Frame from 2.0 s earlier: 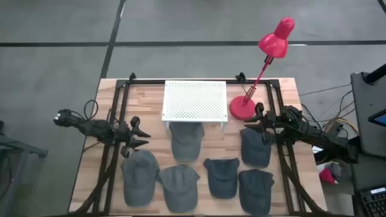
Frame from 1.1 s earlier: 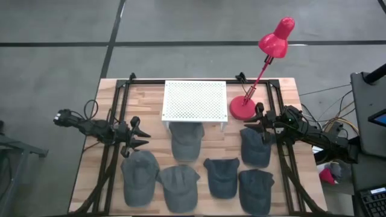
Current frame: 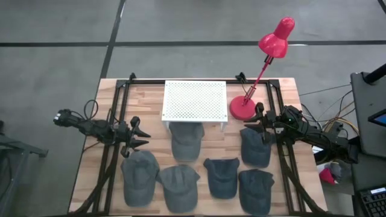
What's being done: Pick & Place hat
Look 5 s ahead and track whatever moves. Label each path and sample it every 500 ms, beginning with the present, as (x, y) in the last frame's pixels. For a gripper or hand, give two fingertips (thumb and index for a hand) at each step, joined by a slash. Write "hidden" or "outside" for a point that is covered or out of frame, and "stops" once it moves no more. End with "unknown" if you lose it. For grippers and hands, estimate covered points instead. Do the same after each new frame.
passer-by's hand: outside outside outside outside outside outside outside outside (49, 111)/(54, 116) (92, 44)/(94, 51) (139, 27)/(140, 33)
robot's right gripper: (244, 125)/(243, 122) (244, 123)/(243, 120) (244, 122)/(243, 121) (245, 121)/(244, 120) (255, 118)/(255, 117) (262, 126)/(263, 125) (261, 141)/(264, 138) (260, 146)/(267, 143) (258, 146)/(265, 142) (253, 146)/(261, 143) (251, 148)/(257, 147)

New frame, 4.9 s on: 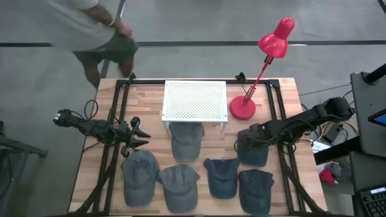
navy cap: (253, 146) (253, 146) (251, 144) (249, 140) (241, 137) (219, 121) (207, 102) stops
passer-by's hand: (130, 28)/(131, 34) (174, 24)/(173, 29) outside outside outside outside outside outside outside outside outside
robot's right gripper: (251, 148)/(258, 147) (252, 147)/(253, 146) (252, 144)/(252, 144) (249, 140)/(249, 140) (242, 136)/(242, 136) (222, 120)/(222, 120) (208, 101)/(209, 101) (212, 94)/(212, 94) (211, 95)/(213, 95) stops

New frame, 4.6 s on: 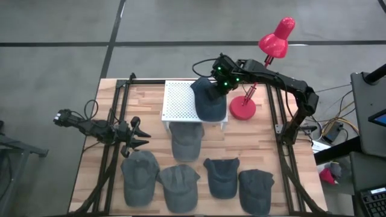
robot's right gripper: (210, 97)/(211, 96) (210, 97)/(211, 97) (209, 97)/(212, 96) (211, 96)/(214, 95) (226, 116)/(228, 115) (246, 157)/(249, 155) (258, 183)/(263, 181) (254, 194)/(265, 192) (253, 192)/(265, 190) (252, 189)/(262, 188) (253, 190)/(258, 189)

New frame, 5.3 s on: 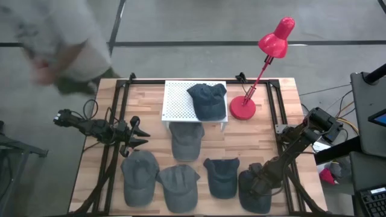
navy cap: (255, 190) (253, 183) (251, 177) (240, 157) (230, 134) (221, 114) (213, 100) (209, 96) (209, 97) stops
robot's right gripper: (254, 189)/(255, 189) (258, 186)/(258, 186) (254, 174)/(254, 174) (245, 158)/(245, 158) (234, 134)/(234, 134) (228, 112)/(228, 112) (215, 98)/(215, 98) (211, 93)/(211, 93) (209, 95)/(209, 95) stops

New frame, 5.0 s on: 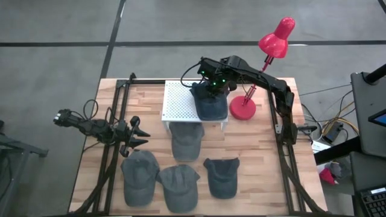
robot's right gripper: (210, 96)/(210, 96) (209, 98)/(209, 98) (208, 98)/(211, 97) (206, 93)/(210, 92) (213, 94)/(215, 94) (214, 120)/(215, 119) (225, 159)/(226, 157) (238, 175)/(241, 172) (244, 173)/(250, 167) (242, 170)/(249, 165) (236, 169)/(243, 169)

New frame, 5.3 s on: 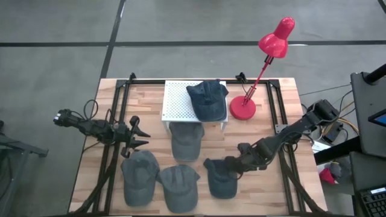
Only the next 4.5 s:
navy cap: (222, 177) (222, 177) (222, 178) (222, 179) (220, 166) (215, 128) (207, 97) (207, 91) (207, 92) (208, 94)
robot's right gripper: (235, 170)/(242, 170) (232, 170)/(239, 171) (230, 171)/(237, 171) (233, 172)/(234, 172) (228, 157)/(228, 158) (230, 119)/(231, 119) (222, 84)/(223, 84) (220, 82)/(221, 82) (216, 88)/(217, 88) (221, 87)/(222, 87)

